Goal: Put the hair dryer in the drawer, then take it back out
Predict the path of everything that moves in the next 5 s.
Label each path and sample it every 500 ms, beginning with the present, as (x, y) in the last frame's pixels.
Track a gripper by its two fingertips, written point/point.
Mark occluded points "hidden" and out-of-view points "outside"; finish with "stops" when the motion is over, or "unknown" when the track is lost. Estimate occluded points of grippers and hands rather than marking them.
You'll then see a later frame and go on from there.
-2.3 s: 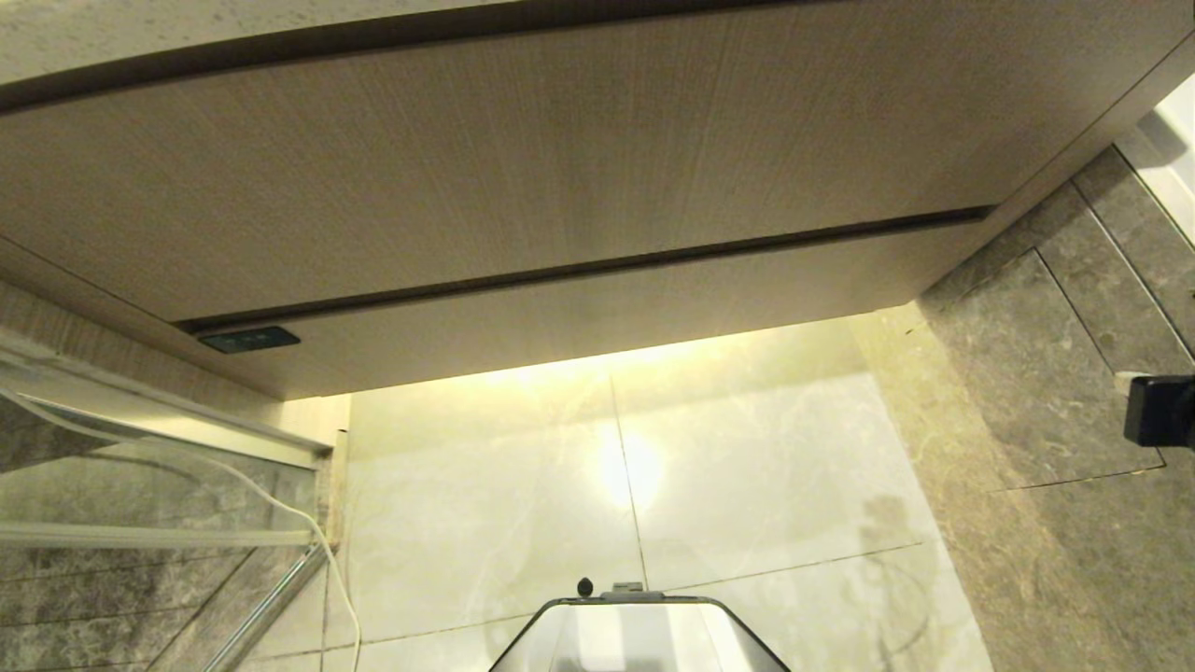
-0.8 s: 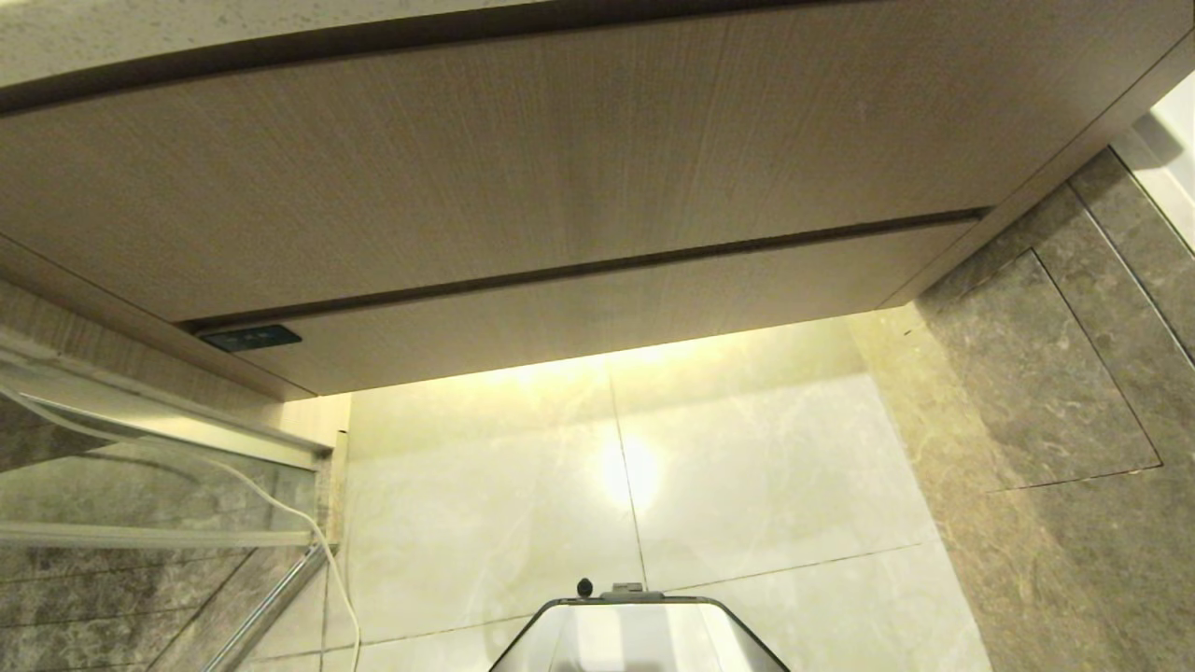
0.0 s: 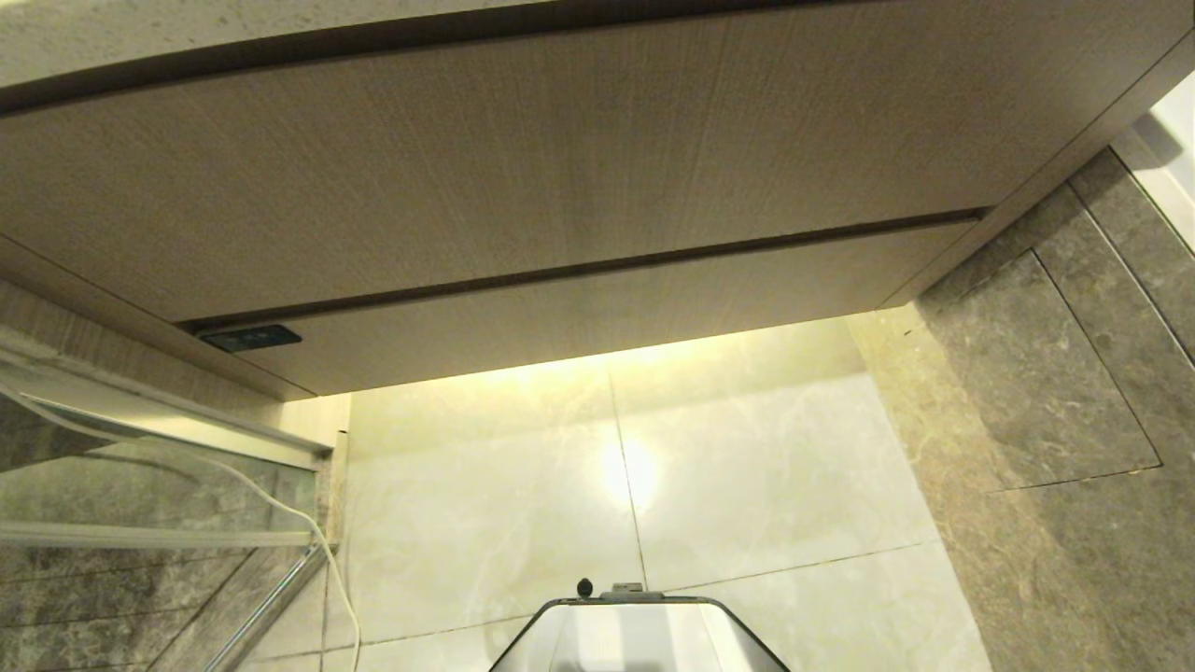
wooden drawer: (594, 312) (594, 312) (594, 312) (573, 318) (468, 348) (426, 360) (500, 334) (583, 317) (588, 315) (649, 320) (780, 329)

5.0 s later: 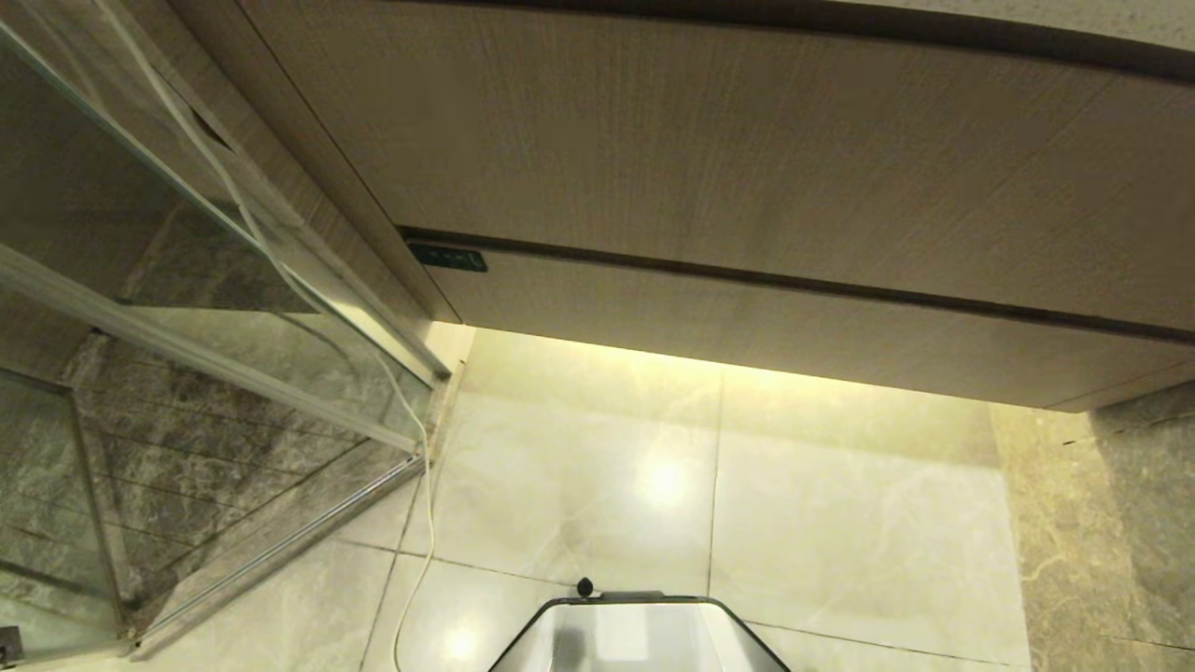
robot's right gripper: outside outside outside outside outside (1080, 546)/(1093, 511) (973, 526)/(1000, 435) (899, 428)/(936, 331) (878, 407)/(913, 314) (845, 398)/(874, 311) (830, 405)/(856, 321)

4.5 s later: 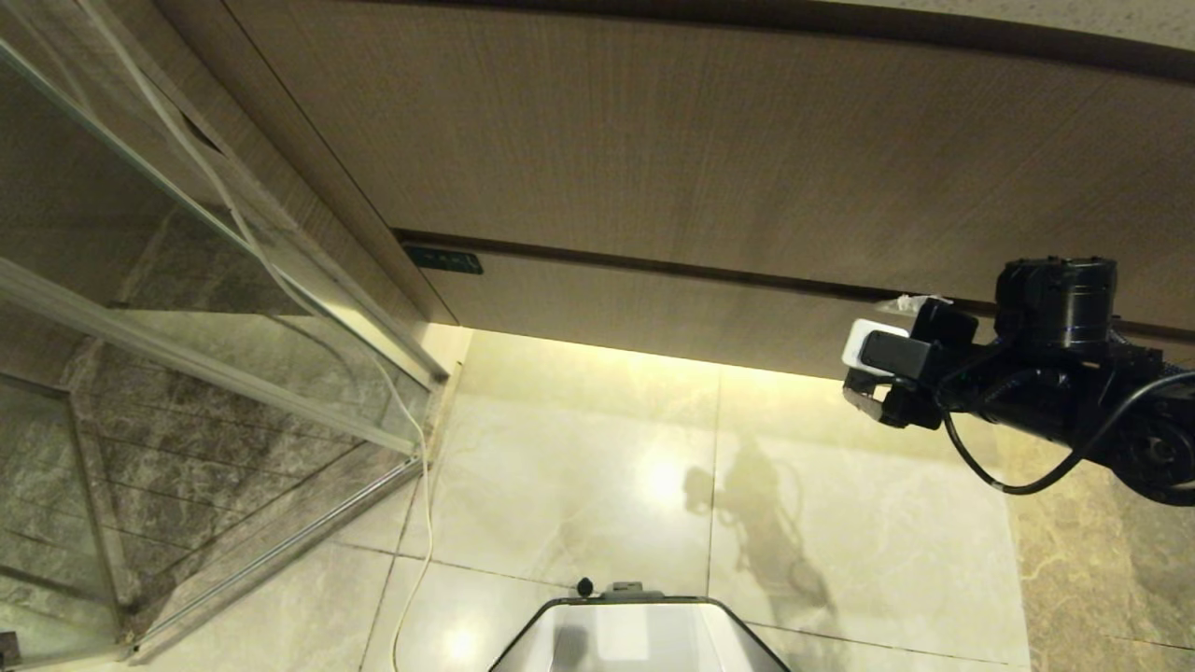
robot's right gripper: (846, 397)/(875, 311) (831, 405)/(857, 321) (824, 393)/(853, 311) (815, 380)/(845, 300) (807, 381)/(838, 304) (819, 410)/(852, 336) (833, 410)/(865, 332) (844, 400)/(866, 316) (837, 389)/(861, 307) (821, 372)/(848, 294) (828, 391)/(857, 318)

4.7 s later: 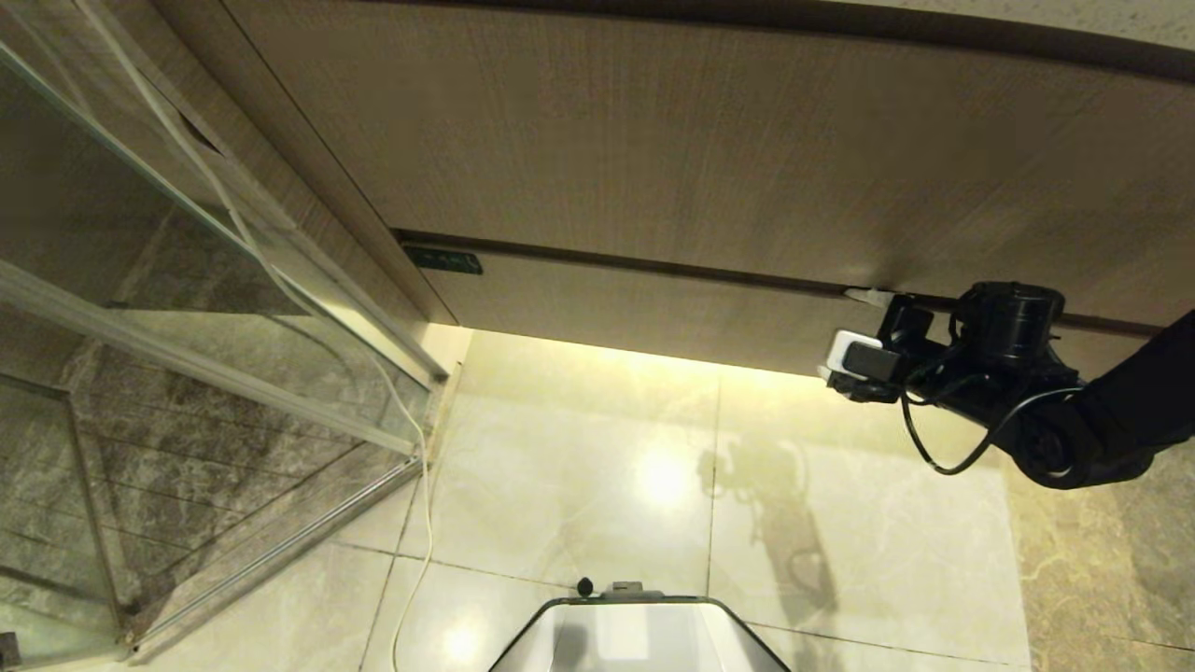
wooden drawer: (777, 330) (775, 347) (773, 364) (771, 380) (772, 389) (773, 399) (773, 413) (773, 432) (773, 451) (773, 466) (773, 470)
white hair dryer: hidden hidden hidden (984, 344) (989, 359) (994, 375) (997, 391) (1001, 410) (1006, 436) (1009, 455) (1010, 461)
robot's right gripper: (819, 378)/(845, 302) (845, 411)/(877, 340) (864, 430)/(902, 360) (907, 468)/(950, 391) (1012, 529)/(1087, 443) (1100, 543)/(1157, 505) (1176, 473)/(1179, 471) (1149, 451)/(1152, 450) (1084, 425)/(1116, 420) (1043, 456)/(1119, 454) (1019, 477)/(1109, 485)

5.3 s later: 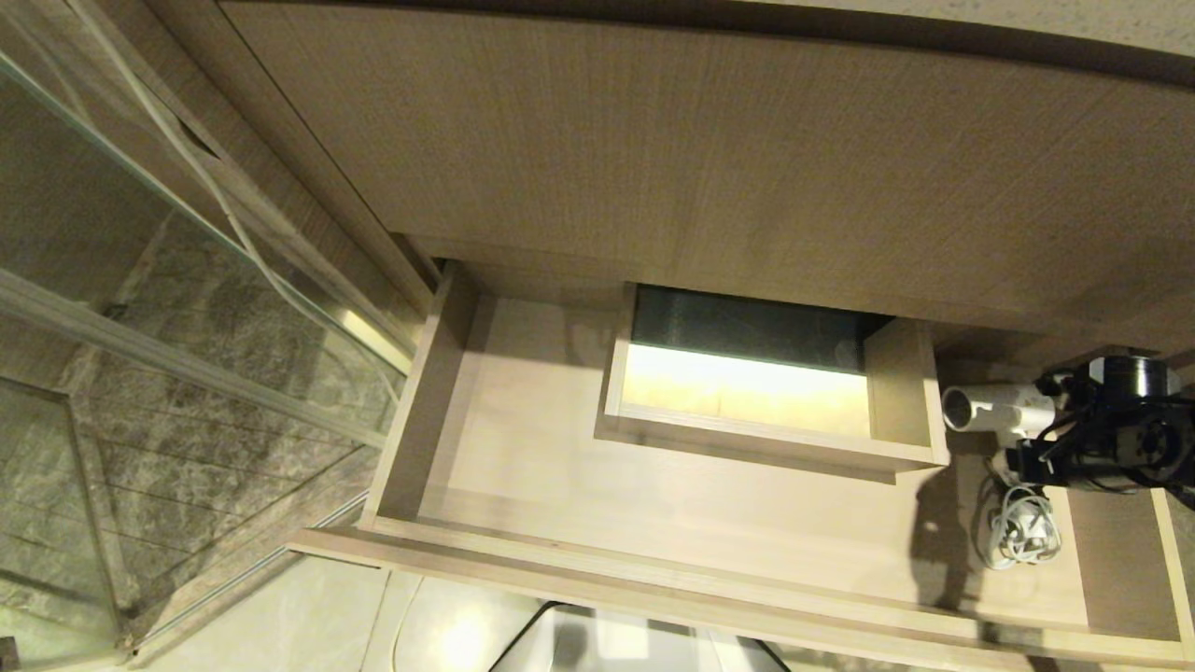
white hair dryer: (1010, 461) (1010, 461) (1013, 459) (1020, 454) (1036, 446) (1051, 441) (1017, 468) stops
robot's right gripper: (1000, 472)/(1086, 480) (982, 478)/(1063, 488) (993, 483)/(1054, 490) (1007, 483)/(1044, 485) (1030, 459)/(1068, 460) (1062, 446)/(1101, 442) (1125, 440)/(1128, 440) (1143, 473)/(1146, 473) (1113, 498)/(1116, 498) (1092, 527)/(1116, 525) (1043, 534)/(1104, 528)

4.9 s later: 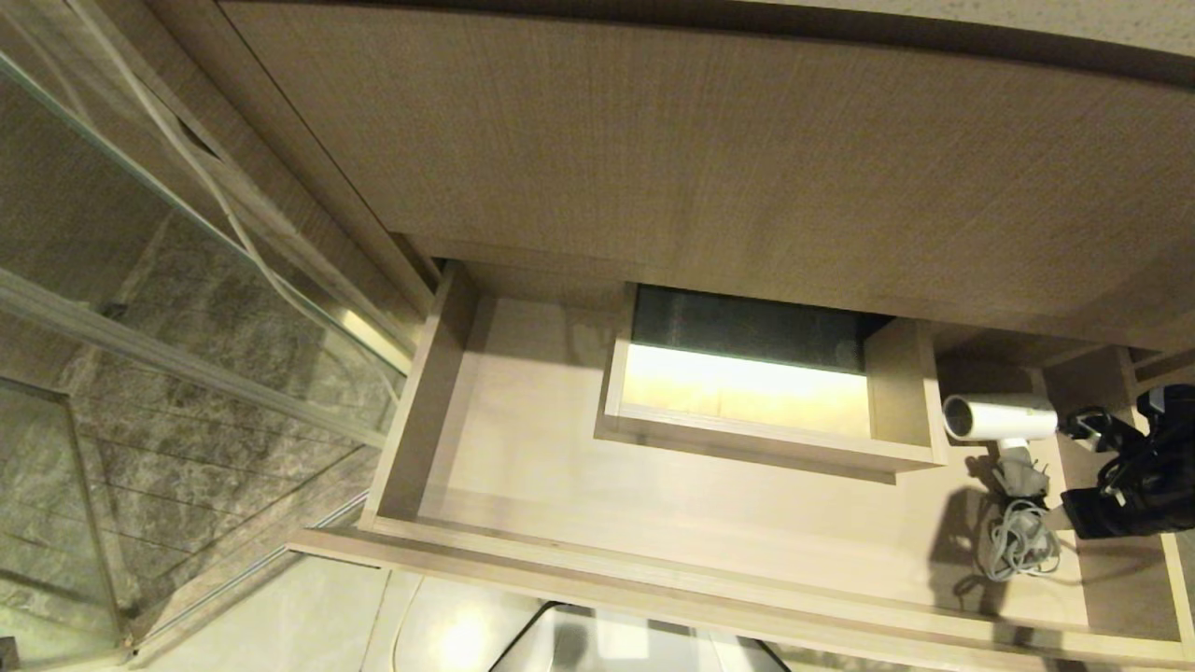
white hair dryer: (1014, 472) (1011, 472) (1009, 471) (1012, 468) (1025, 468) (1055, 458) (1077, 441) (1095, 423) (1111, 423) (1119, 434) (1119, 452)
robot's right gripper: (1050, 534)/(1109, 528) (1007, 521)/(1073, 515) (992, 512)/(1059, 506) (998, 506)/(1048, 501) (1017, 492)/(1055, 487) (1053, 466)/(1095, 459) (1096, 457)/(1145, 450) (1129, 446)/(1183, 436) (1158, 449)/outside (1178, 463)/outside (1186, 488)/outside

